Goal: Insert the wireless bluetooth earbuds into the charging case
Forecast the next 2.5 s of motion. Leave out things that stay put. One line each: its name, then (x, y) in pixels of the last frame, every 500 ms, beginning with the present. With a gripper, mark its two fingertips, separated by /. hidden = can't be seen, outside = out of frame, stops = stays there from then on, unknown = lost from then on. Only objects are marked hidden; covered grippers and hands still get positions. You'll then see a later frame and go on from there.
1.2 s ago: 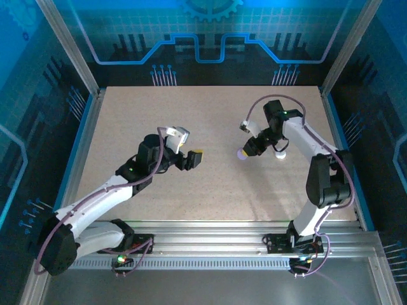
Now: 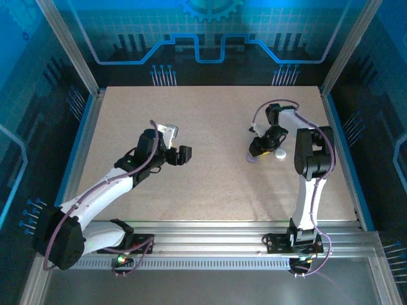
robot's left gripper: (172, 144)/(189, 149) (135, 135)/(157, 133) (121, 150)/(142, 145) (127, 144)/(148, 141) stops
robot's right gripper: (252, 156)/(259, 155) (256, 136)/(273, 131) (266, 151)/(287, 148) (265, 146)/(287, 143) (261, 144)/(282, 140) (261, 144)/(281, 140)

